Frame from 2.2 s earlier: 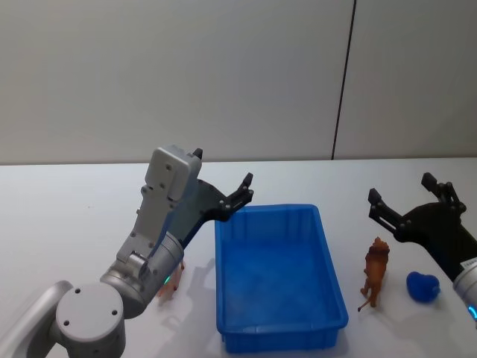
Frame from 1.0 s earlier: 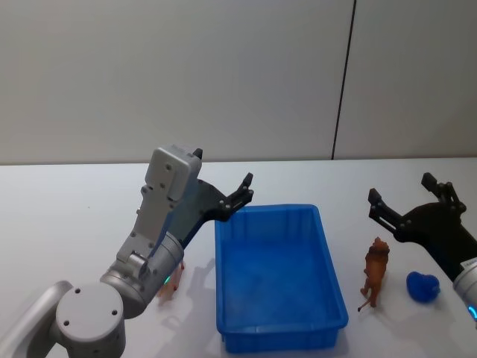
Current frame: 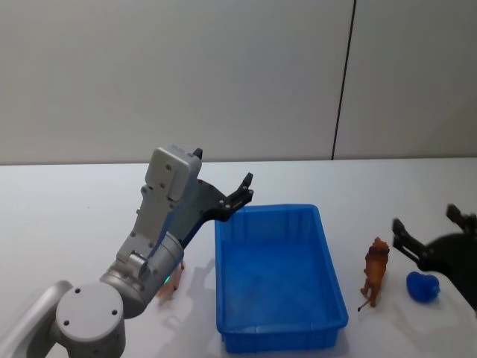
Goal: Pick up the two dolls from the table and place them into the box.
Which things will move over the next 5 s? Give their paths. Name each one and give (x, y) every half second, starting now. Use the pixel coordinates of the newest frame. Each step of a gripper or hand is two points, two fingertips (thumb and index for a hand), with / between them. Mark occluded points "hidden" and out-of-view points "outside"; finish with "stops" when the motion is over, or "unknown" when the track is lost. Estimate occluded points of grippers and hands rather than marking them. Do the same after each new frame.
small blue toy: (423, 287) (423, 287) (423, 287) (422, 287) (430, 291) (429, 291) (428, 265) (427, 233) (390, 192) (339, 203) (299, 253)
right robot hand: (397, 220)/(451, 207) (421, 256)/(474, 243) (423, 268)/(473, 252) (413, 286)/(461, 267) (405, 287)/(444, 272) (407, 285)/(434, 275) (407, 259)/(429, 251) (406, 227)/(426, 222) (370, 185)/(386, 180) (320, 197)/(334, 191) (287, 241)/(307, 231)
robot's right gripper: (397, 227)/(448, 213) (423, 265)/(474, 250) (424, 273)/(472, 257) (414, 289)/(459, 273) (405, 293)/(442, 279) (410, 291)/(431, 283) (411, 281)/(428, 275) (408, 234)/(423, 229) (373, 185)/(384, 181) (317, 203)/(325, 199) (288, 247)/(301, 239)

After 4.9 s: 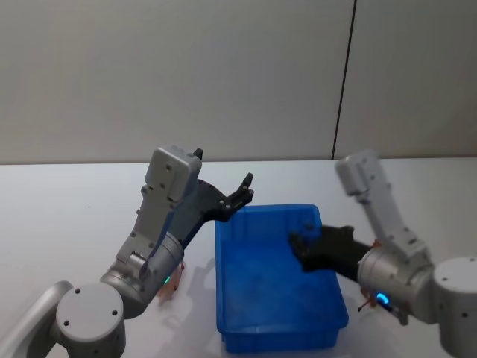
small blue toy: (309, 237) (265, 302) (239, 309) (239, 309) (239, 309) (239, 309) (239, 309) (237, 309) (233, 309) stops
right robot hand: (292, 236)/(309, 227) (274, 258)/(305, 242) (284, 254)/(326, 234) (326, 248)/(371, 231) (349, 262)/(395, 247) (350, 273)/(396, 260) (345, 283)/(390, 272) (340, 294)/(384, 284) (335, 304)/(376, 292) (333, 300)/(375, 289) (332, 288)/(378, 282)
robot's right gripper: (292, 241)/(303, 235) (273, 266)/(301, 249) (285, 254)/(324, 233) (333, 254)/(374, 239) (354, 272)/(397, 257) (360, 266)/(403, 250) (361, 284)/(405, 273) (337, 298)/(379, 288) (329, 306)/(371, 297) (326, 301)/(368, 293) (330, 292)/(373, 285)

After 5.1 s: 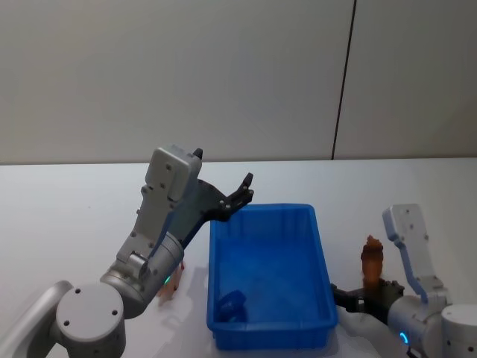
brown toy lion: (372, 268) (368, 267) (364, 267) (359, 260) (345, 228) (329, 209) (305, 237) (281, 266) (262, 289) stops
right robot hand: (332, 286)/(379, 280) (338, 283)/(375, 279) (344, 280)/(372, 278) (347, 272)/(367, 270) (335, 243)/(355, 239) (320, 222)/(342, 215) (294, 234)/(323, 223) (269, 246)/(303, 230) (257, 248)/(298, 229) (307, 212)/(352, 196) (376, 185)/(423, 175)
robot's right gripper: (332, 291)/(375, 284) (342, 285)/(372, 281) (351, 284)/(367, 282) (350, 280)/(366, 278) (347, 250)/(364, 247) (319, 223)/(335, 218) (277, 244)/(292, 237) (240, 276)/(272, 257) (256, 251)/(295, 230) (308, 214)/(351, 198) (379, 189)/(427, 180)

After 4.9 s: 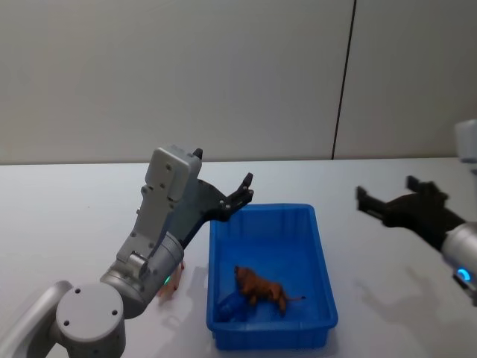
pink toy pig: (171, 271) (171, 271) (171, 271) (171, 271) (171, 271) (174, 266) (177, 261) (175, 259) (171, 244) (163, 210) (175, 186)
left robot hand: (250, 175)/(199, 150) (238, 187)/(186, 166) (205, 223)/(156, 206) (187, 263)/(140, 249) (186, 285)/(145, 271) (191, 278)/(153, 265) (187, 272)/(157, 261) (184, 270)/(160, 261) (180, 251)/(160, 245) (173, 216)/(153, 210) (185, 192)/(164, 186)
right robot hand: (360, 189)/(410, 178) (438, 171)/(476, 164) (476, 180)/(476, 172) outside outside outside outside outside outside outside outside
robot's left gripper: (200, 151)/(248, 175) (187, 166)/(234, 188) (155, 207)/(202, 225) (141, 249)/(186, 264) (146, 272)/(185, 287) (154, 268)/(190, 281) (158, 265)/(186, 275) (162, 265)/(183, 273) (164, 247)/(178, 252) (155, 210)/(170, 215) (161, 176)/(176, 182)
robot's right gripper: (363, 193)/(410, 182) (442, 176)/outside outside outside outside stops

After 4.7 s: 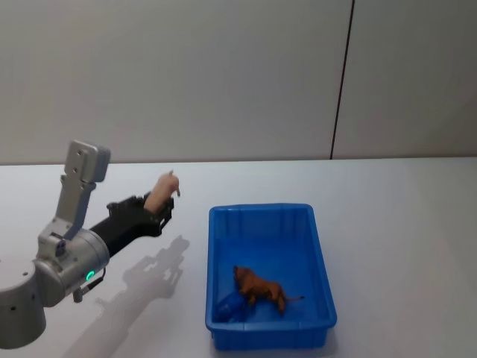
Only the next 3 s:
pink toy pig: (161, 195) (184, 181) (215, 180) (253, 221) (273, 267) stops
left robot hand: (171, 200)/(151, 195) (194, 186)/(173, 181) (224, 187)/(202, 180) (265, 216)/(244, 202) (283, 229)/(261, 207) (265, 207)/(237, 184) (247, 184)/(214, 161)
robot's left gripper: (153, 193)/(169, 199) (173, 170)/(188, 176) (209, 178)/(222, 186) (251, 202)/(267, 214) (273, 216)/(295, 240) (258, 197)/(282, 222) (219, 161)/(251, 186)

